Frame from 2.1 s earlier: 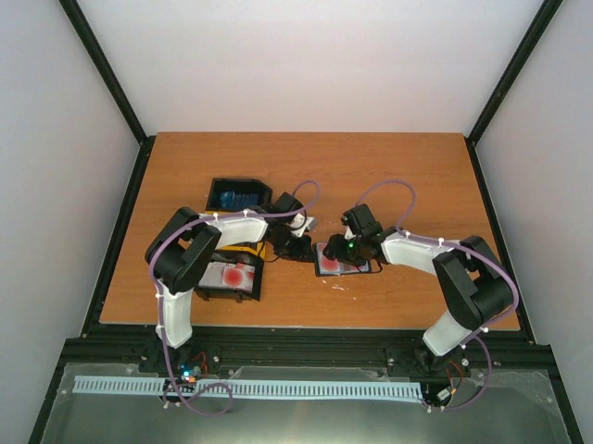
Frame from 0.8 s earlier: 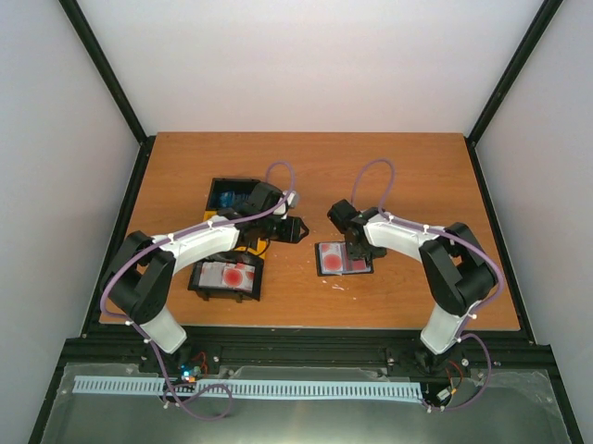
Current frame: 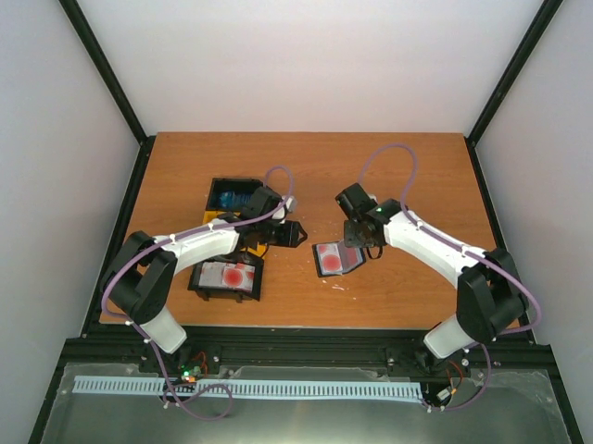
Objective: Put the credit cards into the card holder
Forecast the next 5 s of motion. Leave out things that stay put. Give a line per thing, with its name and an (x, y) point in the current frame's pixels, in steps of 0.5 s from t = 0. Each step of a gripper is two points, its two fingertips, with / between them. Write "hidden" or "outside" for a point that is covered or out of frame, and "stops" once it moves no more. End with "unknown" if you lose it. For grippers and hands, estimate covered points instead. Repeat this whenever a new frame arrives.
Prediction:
black card holder: (339, 258) (330, 258) (330, 259) (330, 260) (330, 258) (327, 256) (323, 254) (319, 252) (318, 252) stops
robot's left gripper: (293, 235)/(306, 236) (285, 242)/(300, 243) (284, 243)/(300, 243) (285, 239)/(301, 240) (298, 251)/(311, 253) (301, 258)/(308, 259) (304, 256)/(309, 257) (287, 255)/(301, 257) (291, 266)/(308, 265) (298, 261)/(304, 259) (300, 260)/(301, 260)
robot's right gripper: (361, 237)/(361, 237) (327, 238)/(327, 238) (308, 248)/(321, 249) (310, 240)/(330, 242) (329, 255)/(351, 259) (324, 259)/(339, 263) (320, 257)/(330, 260) (321, 256)/(331, 259) (319, 256)/(329, 259) stops

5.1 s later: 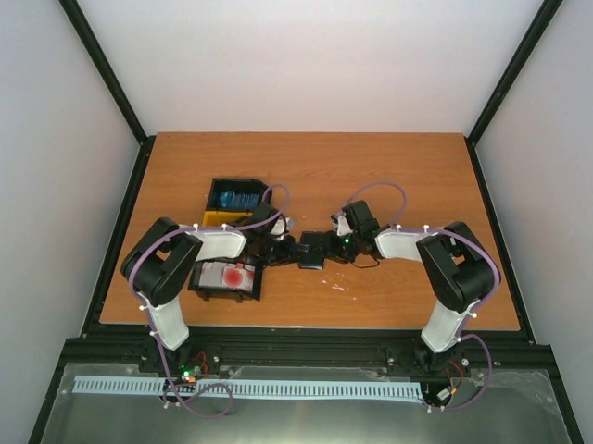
black card holder: (313, 251) (311, 249) (311, 237) (310, 223) (305, 226) (302, 227) (299, 213) (294, 194) (290, 194) stops
robot's left gripper: (299, 261)/(301, 260) (295, 261)/(302, 261) (291, 220)/(306, 220) (296, 216)/(306, 216) (295, 211)/(298, 211) (296, 217)/(297, 217) (288, 209)/(290, 208) (285, 176)/(286, 174) (281, 187)/(283, 184) (281, 189)/(282, 186) (279, 192)/(281, 188)
robot's right gripper: (311, 252)/(321, 256) (314, 251)/(316, 252) (323, 232)/(324, 232) (317, 222)/(318, 222) (312, 229)/(312, 229) (308, 229)/(308, 229) (309, 220)/(323, 220) (332, 205)/(356, 185) (308, 218)/(318, 193) (292, 220)/(300, 196) (289, 216)/(291, 208)

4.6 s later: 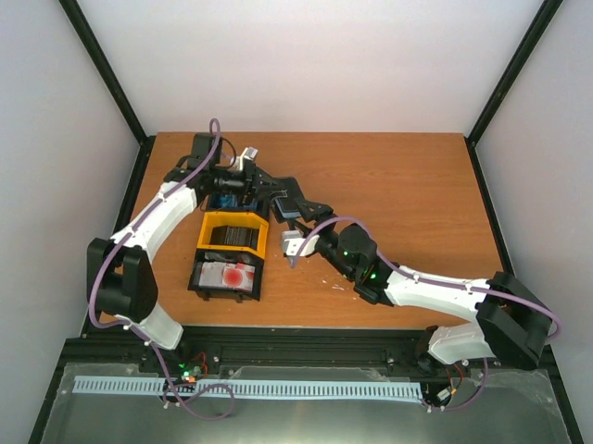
black card holder: (287, 199) (289, 198) (289, 199) (287, 194) (312, 221) (327, 250) (330, 256) (331, 256) (327, 259) stops
robot's left gripper: (281, 189)/(282, 187) (279, 193)/(281, 188) (276, 202)/(283, 192) (272, 213)/(276, 207) (255, 215)/(267, 210) (277, 229)/(290, 226) (287, 245)/(306, 243) (303, 260)/(318, 259) (301, 255)/(317, 255) (302, 257)/(318, 256) (306, 257)/(316, 256)
robot's right gripper: (290, 219)/(295, 199) (290, 214)/(291, 209) (290, 213)/(291, 210) (294, 209)/(295, 207) (318, 213)/(320, 212) (341, 256)/(343, 259) (349, 255)/(363, 270) (355, 249)/(362, 251) (338, 268)/(348, 269) (340, 249)/(355, 252) (327, 250)/(340, 252)

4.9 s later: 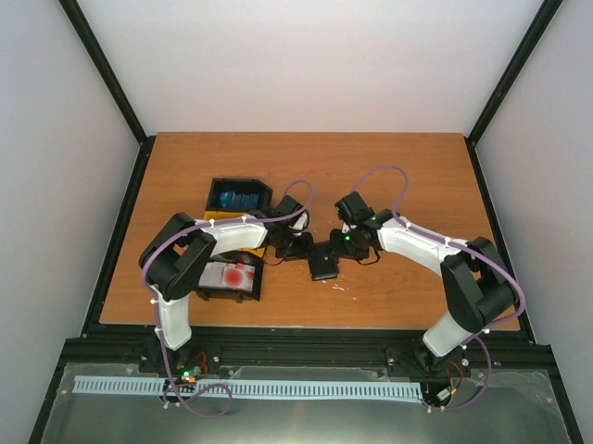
robot's right gripper: (328, 251)/(342, 253) (331, 253)/(339, 254) (334, 255)/(338, 255) (335, 256)/(336, 256) (327, 255)/(328, 255) stops

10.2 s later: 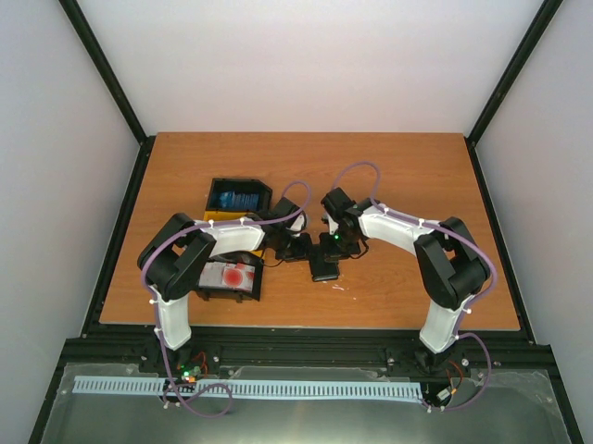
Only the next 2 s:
robot's left gripper: (309, 259)/(317, 258) (309, 259)/(317, 258) (309, 259)/(316, 258) (307, 259)/(316, 257) (284, 211)/(311, 213)
robot's right gripper: (327, 258)/(328, 258) (327, 259)/(328, 259) (326, 261)/(327, 261) (325, 259)/(325, 259) (352, 214)/(377, 217)

